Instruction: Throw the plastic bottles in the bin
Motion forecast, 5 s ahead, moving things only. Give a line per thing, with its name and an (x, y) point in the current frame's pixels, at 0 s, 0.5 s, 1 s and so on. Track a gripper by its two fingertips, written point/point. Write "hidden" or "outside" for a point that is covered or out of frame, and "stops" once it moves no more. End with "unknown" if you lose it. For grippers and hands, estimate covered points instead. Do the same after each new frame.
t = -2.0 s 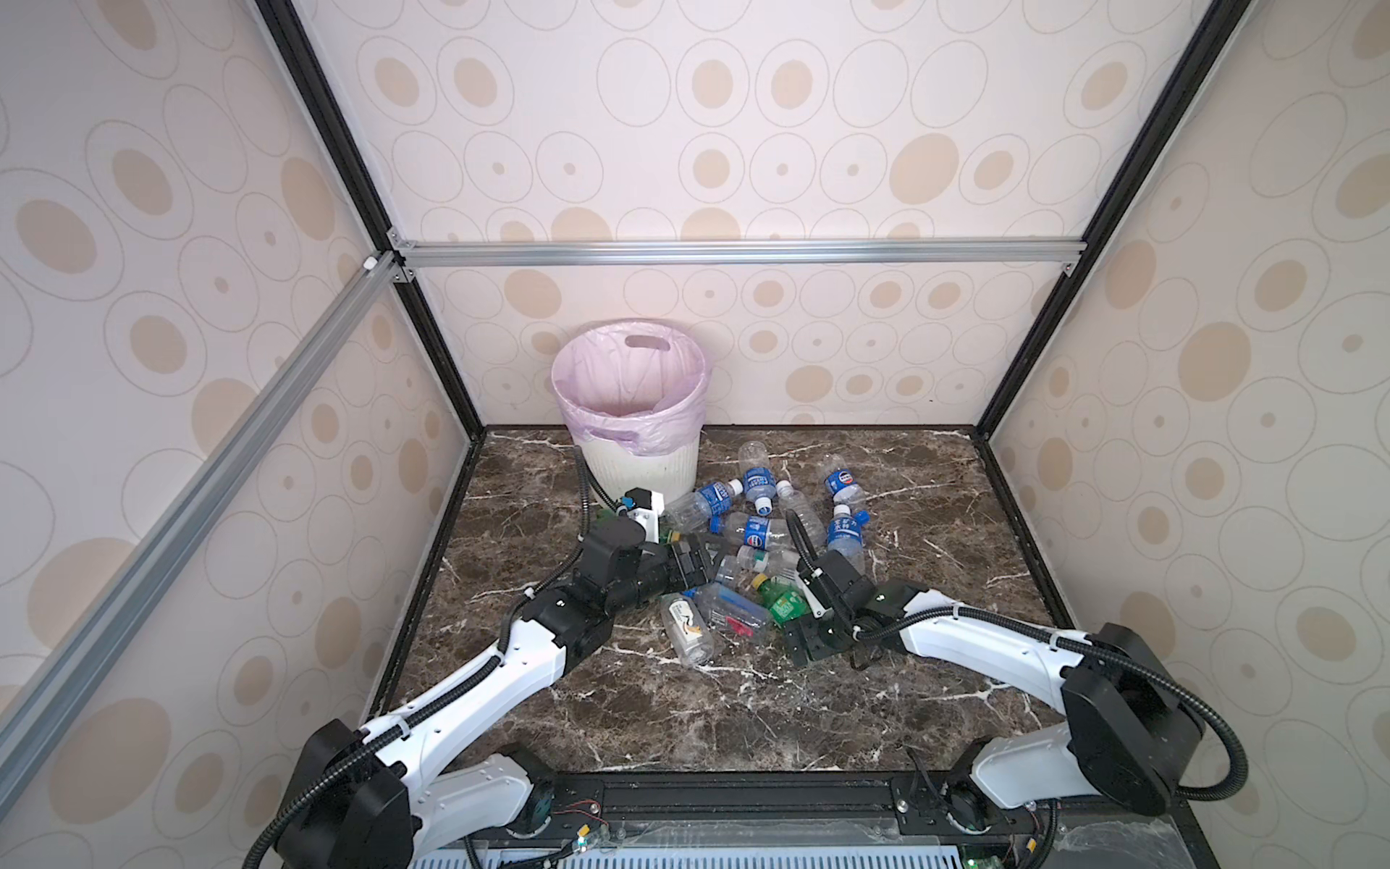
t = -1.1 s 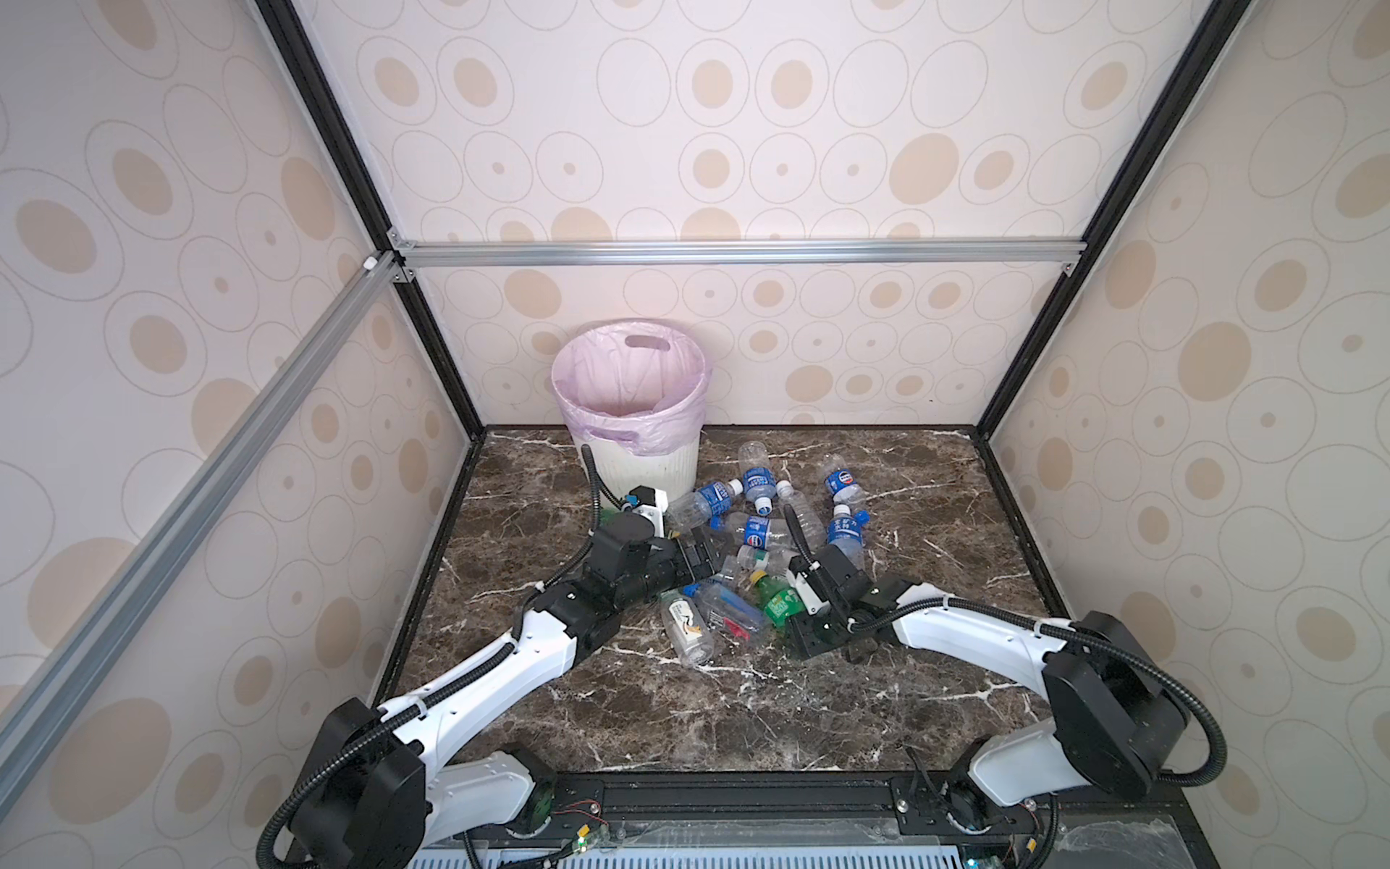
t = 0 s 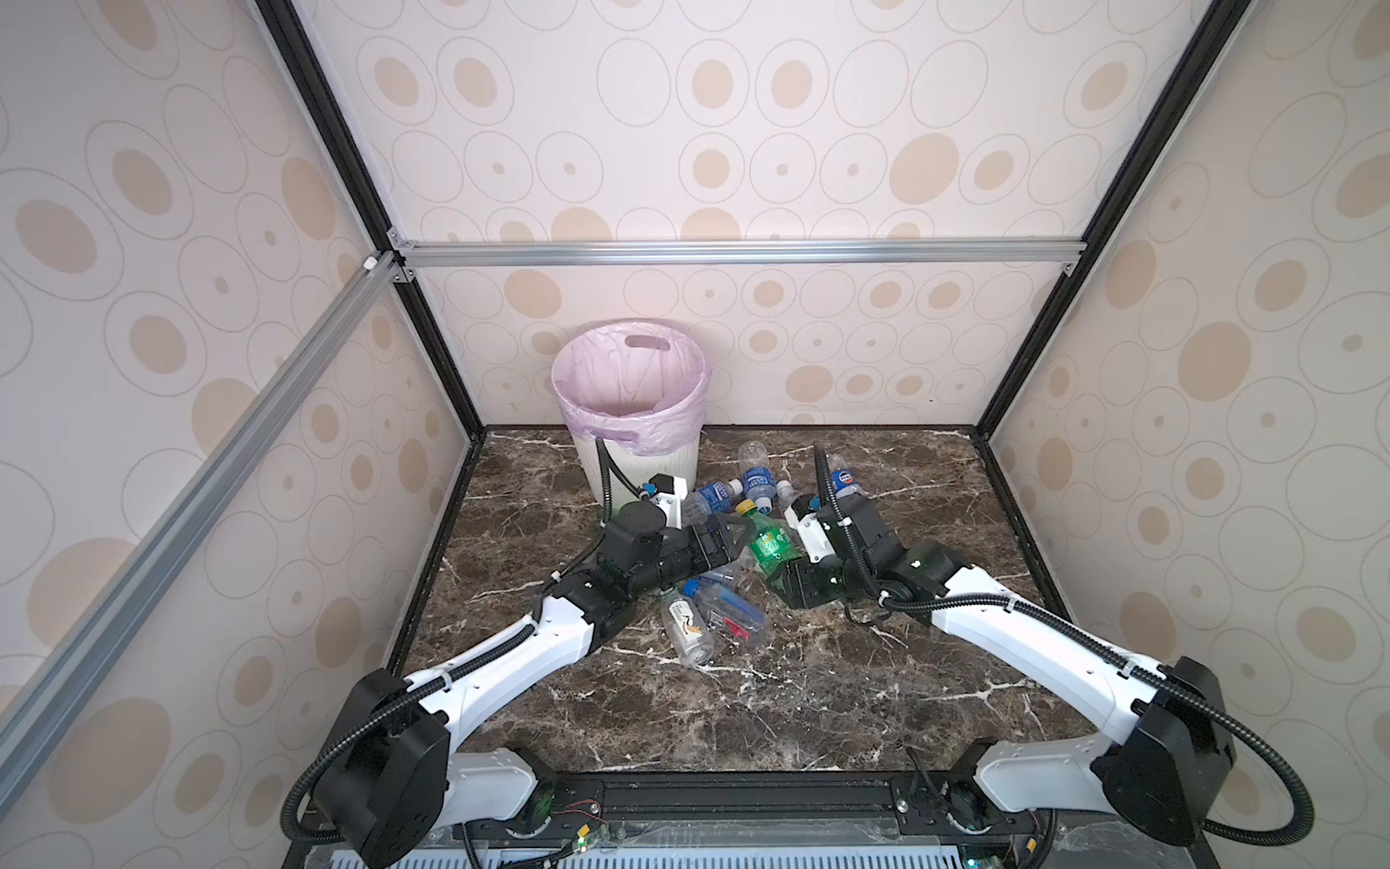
green bottle with yellow cap: (773, 550) (762, 541) (756, 537) (754, 533) (715, 481) (664, 401) (632, 336) (636, 378) hidden hidden hidden
robot's left gripper: (716, 542)/(754, 526) (732, 534)/(761, 519) (743, 534)/(768, 519) (743, 528)/(763, 516) (709, 503)/(733, 493) (643, 392)/(677, 382) (588, 304)/(631, 294) (613, 365)/(665, 351) (596, 331)/(655, 318) (652, 421)/(707, 418) (655, 527)/(701, 515)
robot's right gripper: (768, 580)/(796, 572) (755, 570)/(781, 564) (747, 565)/(772, 561) (743, 564)/(773, 559) (752, 554)/(795, 544) (742, 470)/(787, 457) (728, 411)/(775, 393) (716, 441)/(763, 425) (719, 462)/(765, 450) (756, 513)/(805, 505) (747, 583)/(791, 571)

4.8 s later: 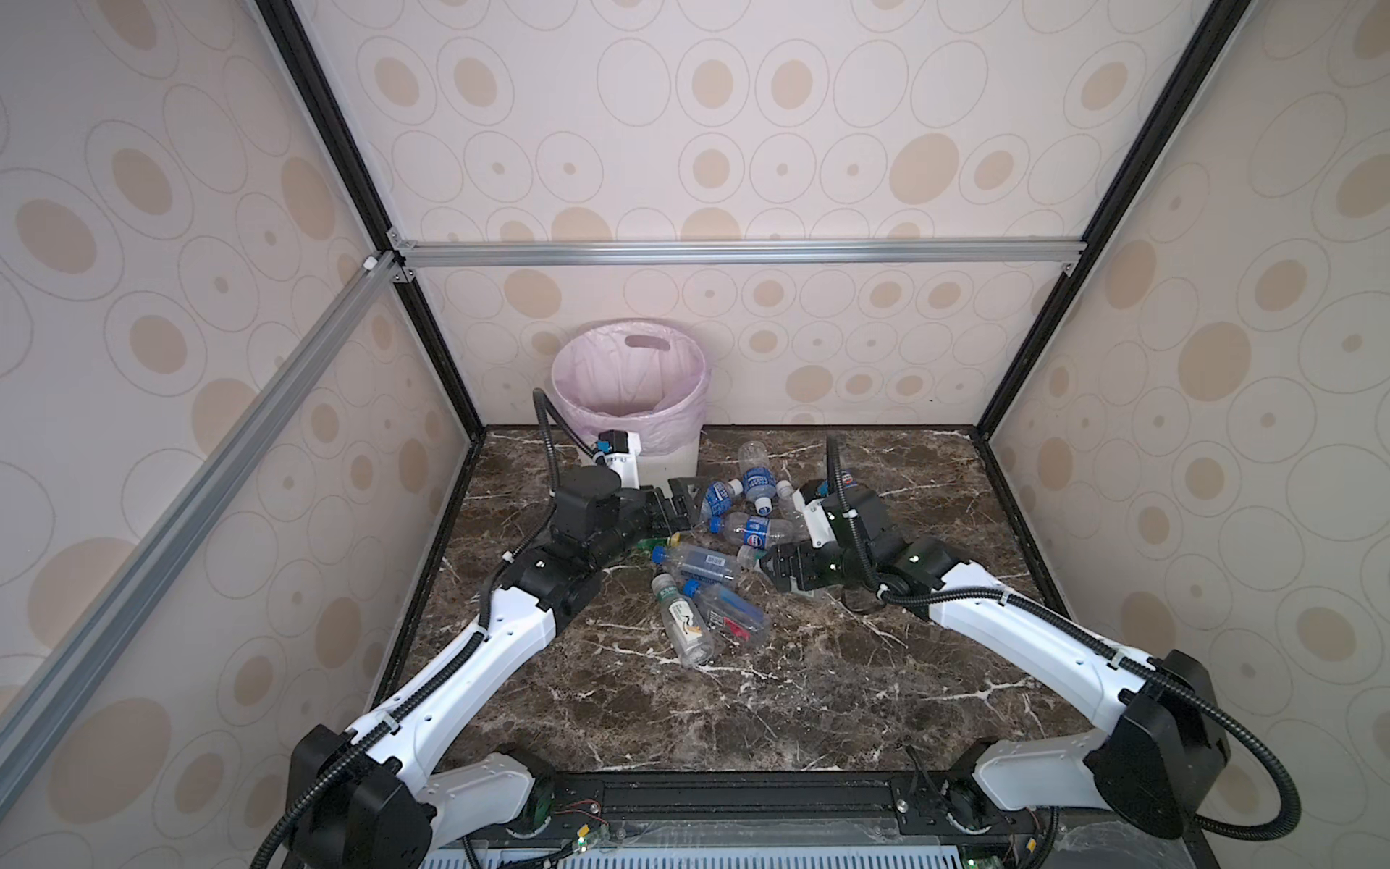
blue-capped bottle with red flower label: (730, 610) (730, 610) (728, 610) (726, 610) (730, 604) (730, 582) (725, 554) (716, 540) (711, 537) (703, 509) (690, 460)
robot's left gripper: (656, 488)/(705, 481) (651, 552)/(695, 535) (654, 556)/(694, 536) (654, 561)/(693, 539) (660, 561)/(698, 539) (666, 561)/(702, 538) (679, 554)/(711, 531) (698, 548)/(722, 530) (703, 540)/(718, 528) (694, 533)/(712, 521) (672, 470)/(694, 461)
robot's right gripper: (760, 560)/(806, 551) (736, 614)/(773, 602) (728, 628)/(756, 617) (729, 632)/(750, 623) (741, 633)/(759, 625) (737, 604)/(755, 596) (732, 578)/(750, 572) (720, 563)/(738, 557) (715, 562)/(740, 555) (714, 551)/(752, 539) (708, 510)/(756, 492)

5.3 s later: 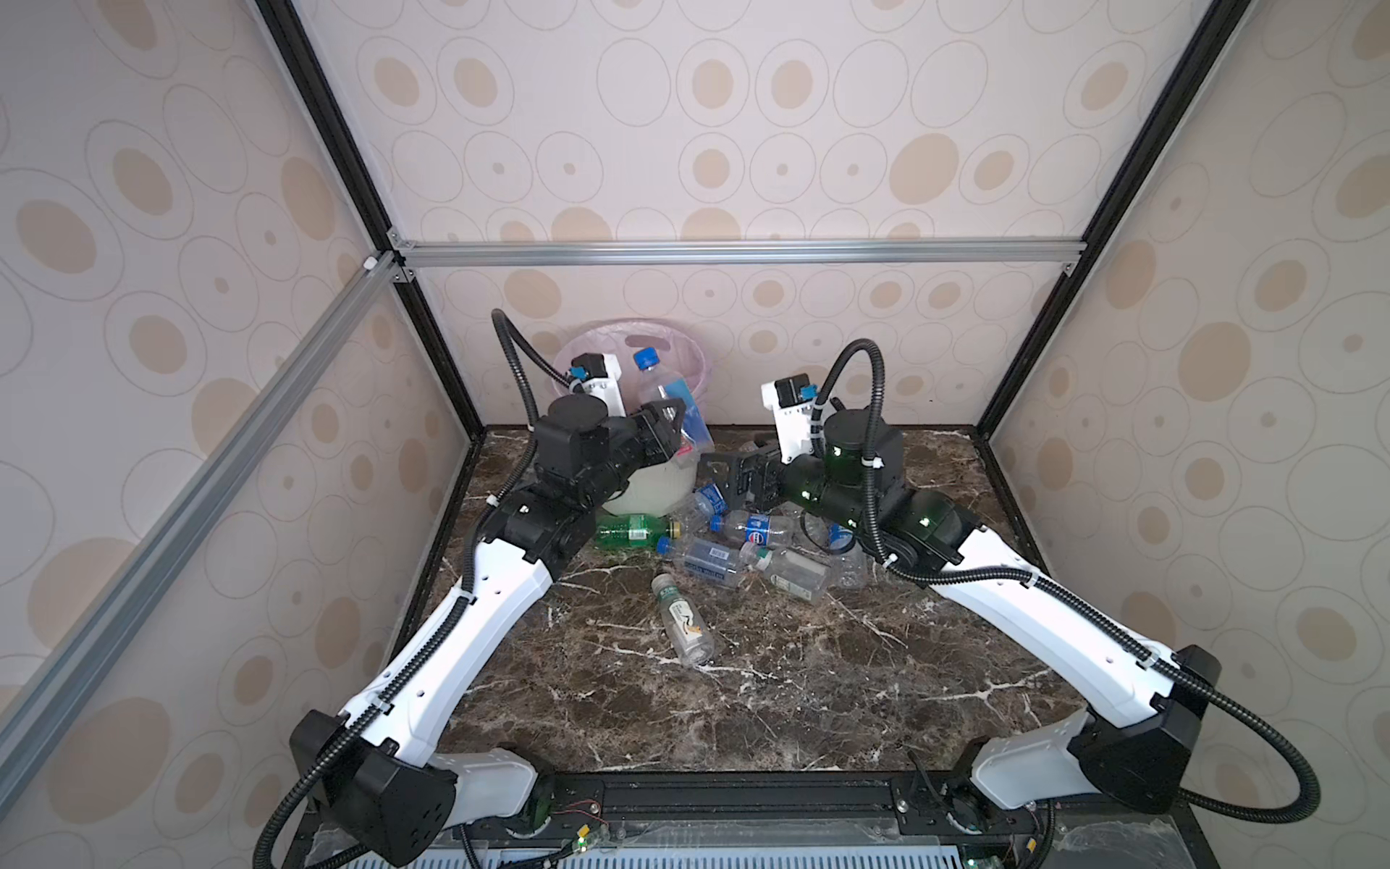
blue-capped bottle with red flower label: (673, 404) (624, 318) (619, 330) (643, 400) stops
clear bottle with white picture label: (684, 621) (684, 621) (684, 621) (684, 621) (684, 621) (684, 621) (683, 621) (681, 618) (683, 599) (689, 568) (693, 550)
robot's left gripper: (653, 412)/(679, 404) (586, 287)/(625, 279) (600, 328)/(649, 315) (576, 326)/(637, 311) (593, 430)/(647, 415) (588, 514)/(640, 496) (577, 566)/(627, 542) (577, 585)/(624, 557) (613, 587)/(649, 557) (634, 570)/(663, 541) (666, 561)/(693, 537)
robot's right gripper: (704, 456)/(754, 437) (699, 418)/(751, 399) (709, 418)/(758, 405) (710, 443)/(757, 433) (715, 510)/(761, 496) (687, 619)/(734, 597) (674, 650)/(717, 631) (673, 645)/(701, 633) (675, 632)/(702, 621) (682, 595)/(709, 586) (685, 584)/(712, 575)

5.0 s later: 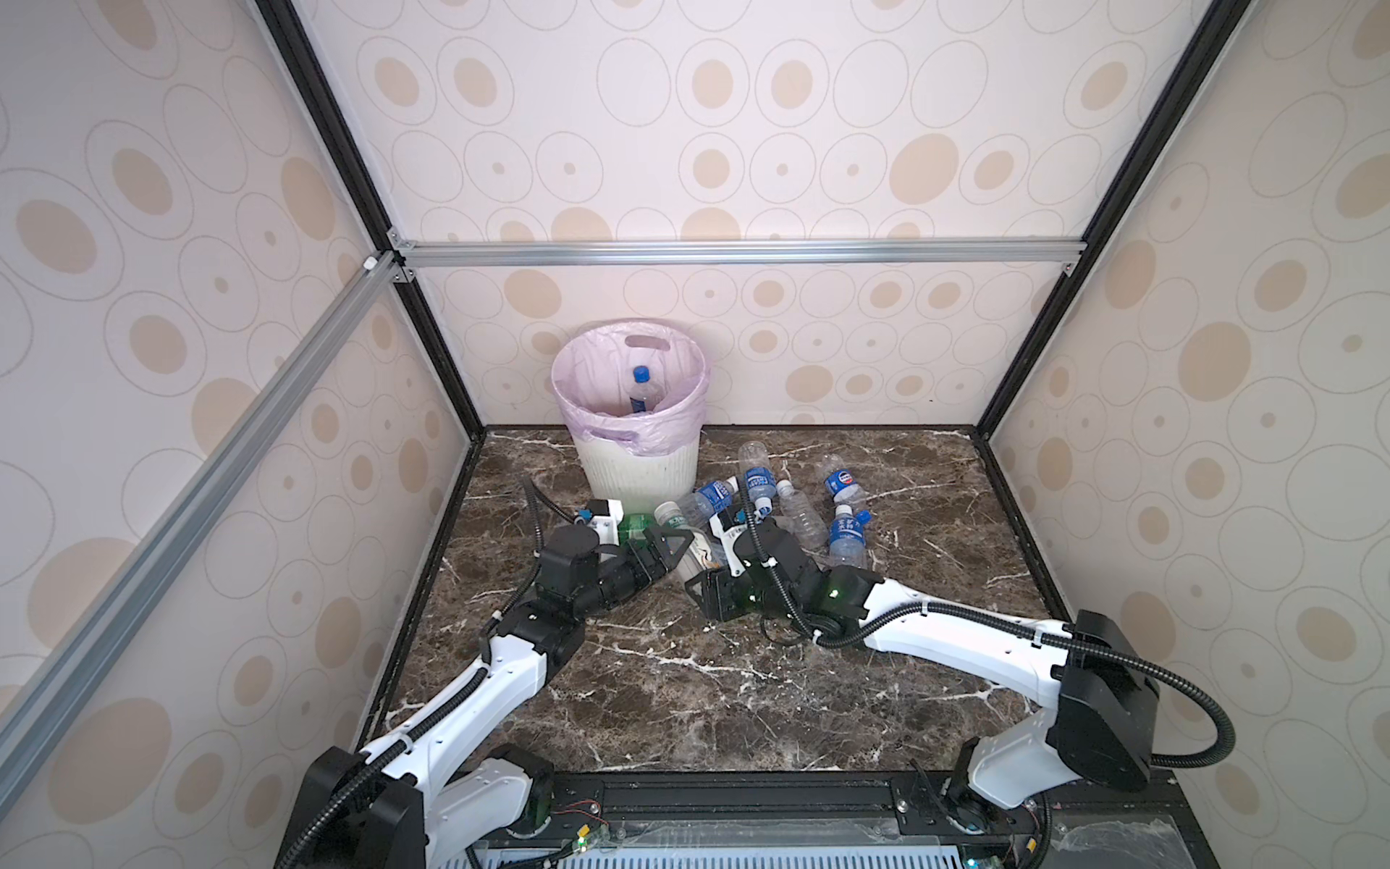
clear bottle with white picture label: (693, 550) (693, 548) (691, 545) (681, 526) (668, 485) (643, 364) (626, 321) hidden hidden hidden hidden
robot's left gripper: (665, 560)/(692, 536) (677, 558)/(697, 540) (679, 550)/(695, 534) (671, 551)/(689, 536) (646, 488)/(669, 475) (624, 367)/(654, 357) (593, 310)/(634, 296) (612, 361)/(667, 346) (642, 414)/(694, 404) (691, 499)/(740, 494) (692, 534)/(739, 524)
robot's right gripper: (685, 584)/(712, 575) (682, 583)/(709, 574) (682, 580)/(709, 570) (682, 576)/(724, 559) (689, 552)/(737, 532) (672, 457)/(725, 436) (683, 430)/(735, 415) (679, 449)/(728, 437) (723, 481)/(772, 472) (774, 533)/(822, 525) (771, 562)/(818, 555)

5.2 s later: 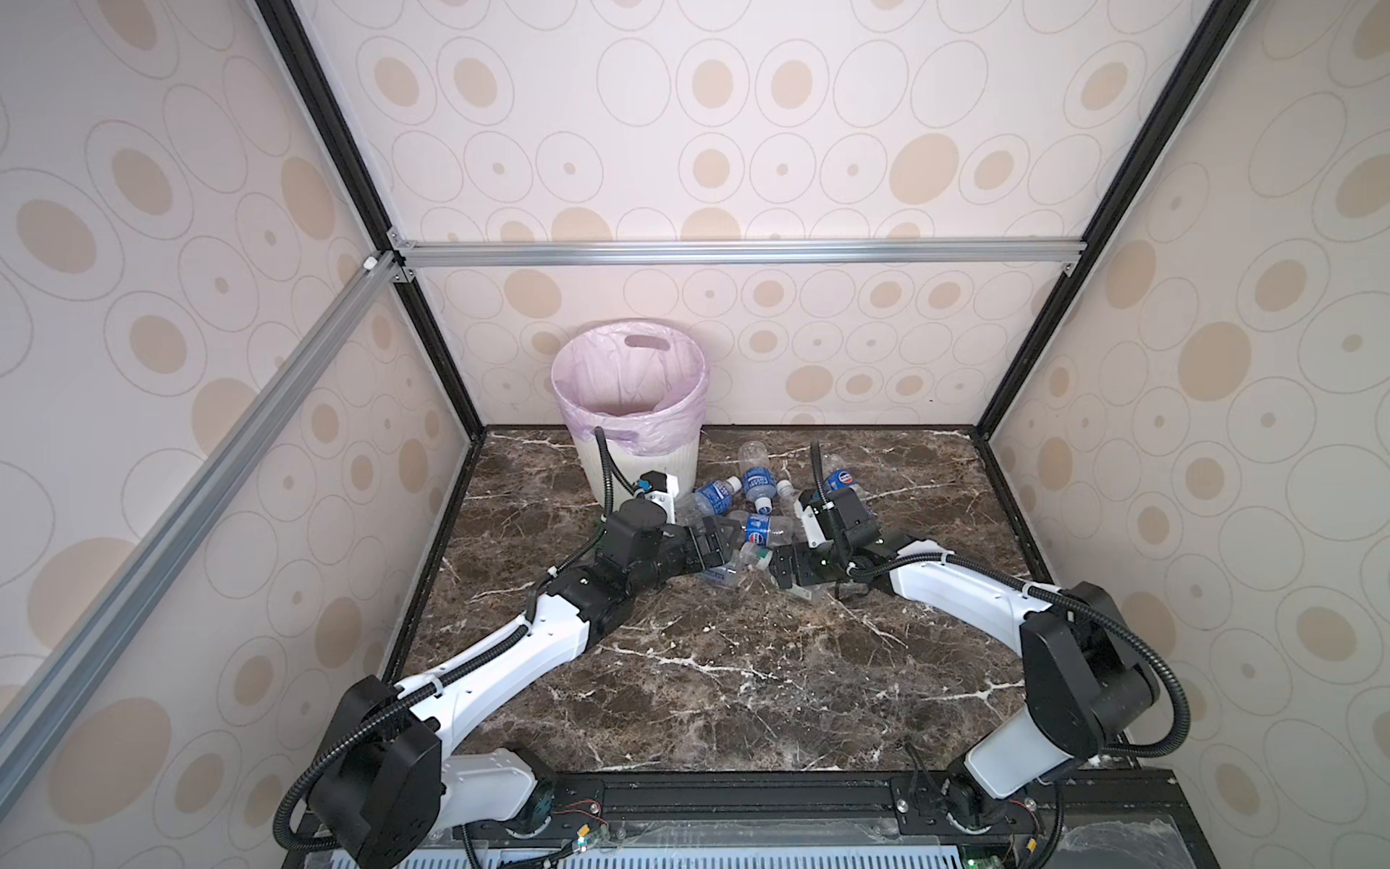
clear bottle with green neck band: (788, 571) (786, 575) (782, 578) (786, 574) (778, 543) (767, 537) (761, 537) (753, 533) (708, 496) (666, 434) (657, 414)
robot's left gripper: (693, 536)/(739, 526) (694, 541)/(740, 530) (695, 543)/(741, 532) (700, 543)/(744, 529) (716, 546)/(755, 528) (733, 535)/(767, 518) (743, 517)/(766, 505) (744, 505)/(759, 497) (693, 475)/(710, 467) (615, 345)/(640, 338) (559, 266)/(590, 259)
robot's right gripper: (770, 565)/(817, 558) (774, 586)/(814, 582) (775, 604)/(806, 601) (779, 599)/(805, 596) (770, 566)/(795, 563) (762, 567)/(785, 562) (758, 565)/(781, 559) (752, 565)/(783, 556) (748, 540)/(788, 524) (728, 504)/(768, 483) (724, 497)/(763, 475)

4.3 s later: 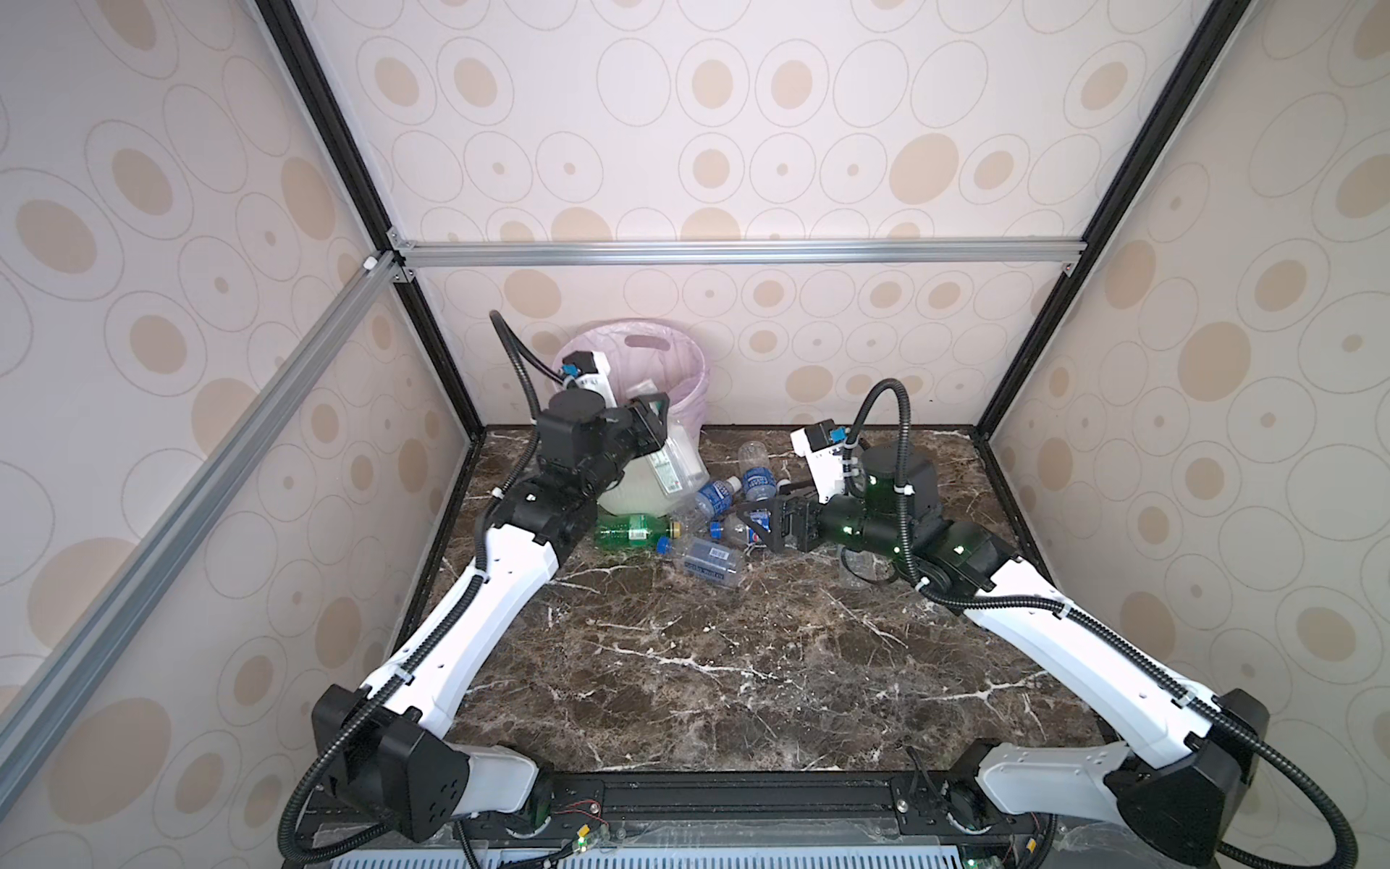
clear bottle with green neck band: (669, 441) (660, 421) (650, 401) (643, 385) stops
robot's left gripper: (644, 405)/(665, 397) (561, 267)/(593, 260) (597, 307)/(653, 293) (592, 304)/(655, 293) (644, 421)/(699, 416) (689, 497)/(738, 492) (713, 520)/(756, 508) (718, 551)/(758, 540) (748, 556)/(789, 550) (752, 557)/(793, 548) (761, 547)/(803, 536)
robot's right gripper: (738, 509)/(778, 490) (725, 496)/(764, 474) (721, 503)/(760, 482) (725, 514)/(765, 496) (760, 513)/(810, 504) (824, 538)/(877, 548) (829, 546)/(876, 557) (841, 556)/(882, 564) (839, 557)/(864, 562) (841, 580)/(863, 585) (831, 572)/(849, 574)

